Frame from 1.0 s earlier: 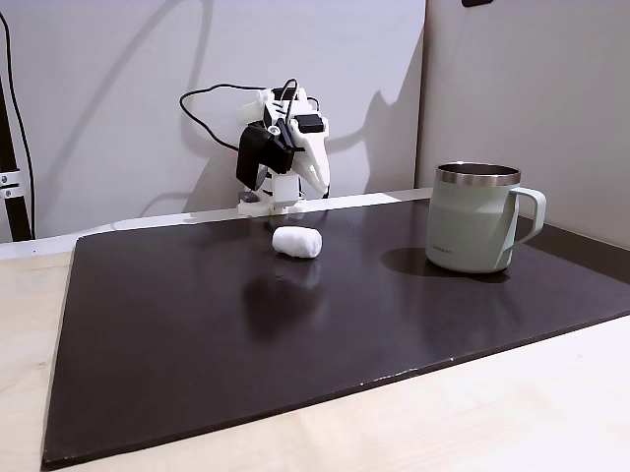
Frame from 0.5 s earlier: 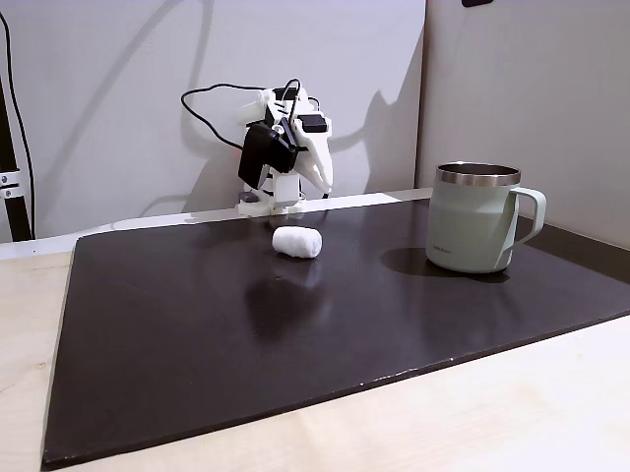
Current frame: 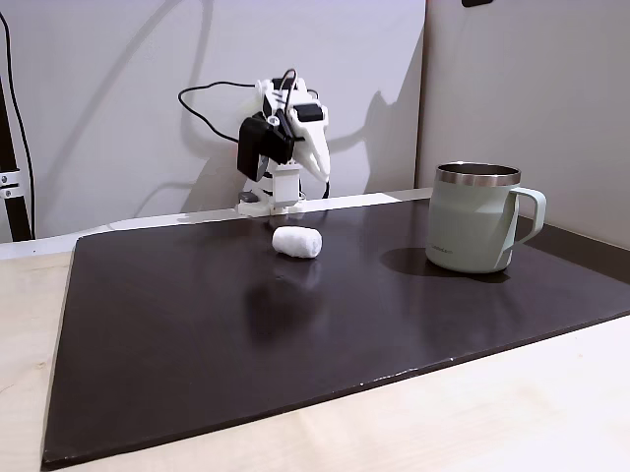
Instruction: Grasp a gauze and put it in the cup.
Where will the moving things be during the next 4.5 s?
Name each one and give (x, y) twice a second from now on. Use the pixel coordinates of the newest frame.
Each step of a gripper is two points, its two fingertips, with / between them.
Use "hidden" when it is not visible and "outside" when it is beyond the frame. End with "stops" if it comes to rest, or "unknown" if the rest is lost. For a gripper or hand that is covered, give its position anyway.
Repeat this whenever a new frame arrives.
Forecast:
white gauze roll: (296, 242) (296, 242) (296, 242) (298, 239) (305, 227) (313, 214) (361, 181) (420, 143) hidden hidden
white robot gripper: (327, 176)/(324, 181) (314, 168)/(316, 174) (301, 198)/(311, 201) (283, 228)/(300, 224) (292, 225)/(305, 219) (302, 221)/(309, 213) (354, 191)/(354, 187) (415, 154)/(410, 154) (459, 138)/(444, 148) (491, 138)/(463, 158)

